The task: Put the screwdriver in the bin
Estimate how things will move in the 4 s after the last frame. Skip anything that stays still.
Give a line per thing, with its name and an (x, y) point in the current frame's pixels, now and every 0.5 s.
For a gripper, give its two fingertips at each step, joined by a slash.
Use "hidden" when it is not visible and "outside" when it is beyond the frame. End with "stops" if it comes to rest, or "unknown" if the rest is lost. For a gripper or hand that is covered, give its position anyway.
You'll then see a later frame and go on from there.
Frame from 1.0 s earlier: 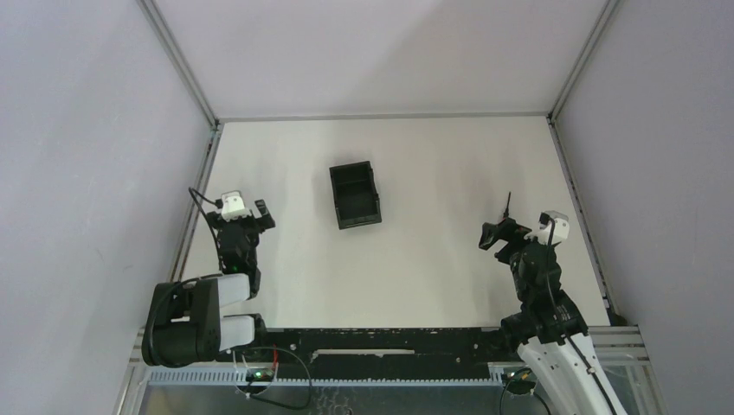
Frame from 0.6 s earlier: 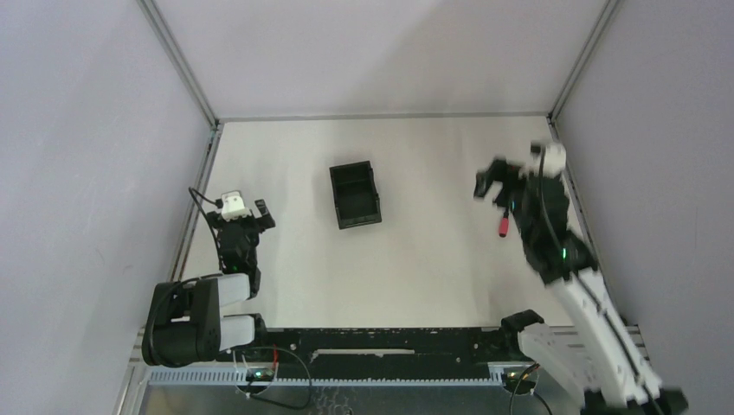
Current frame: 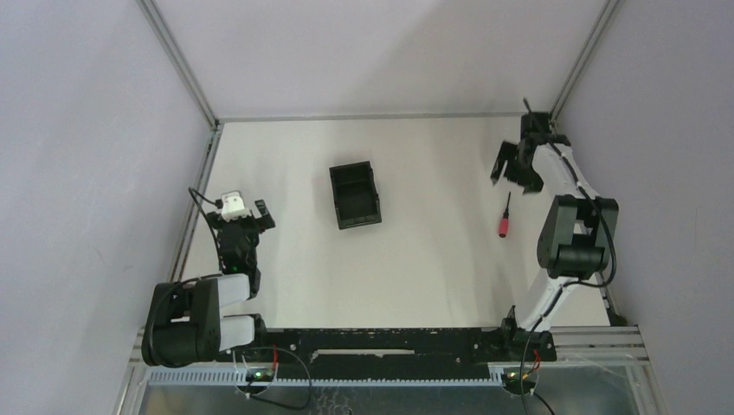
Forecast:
red-handled screwdriver: (506, 216) (500, 213) (505, 167) (415, 169) (362, 178) (357, 197) (357, 204) stops
right gripper: (493, 182)/(524, 193) (497, 210)/(505, 212) (500, 163)/(508, 166) (410, 166)/(419, 165) (357, 176)/(365, 173) (350, 196)/(358, 191) (349, 187)/(372, 182) (398, 198)/(422, 193) (442, 234)/(463, 237)

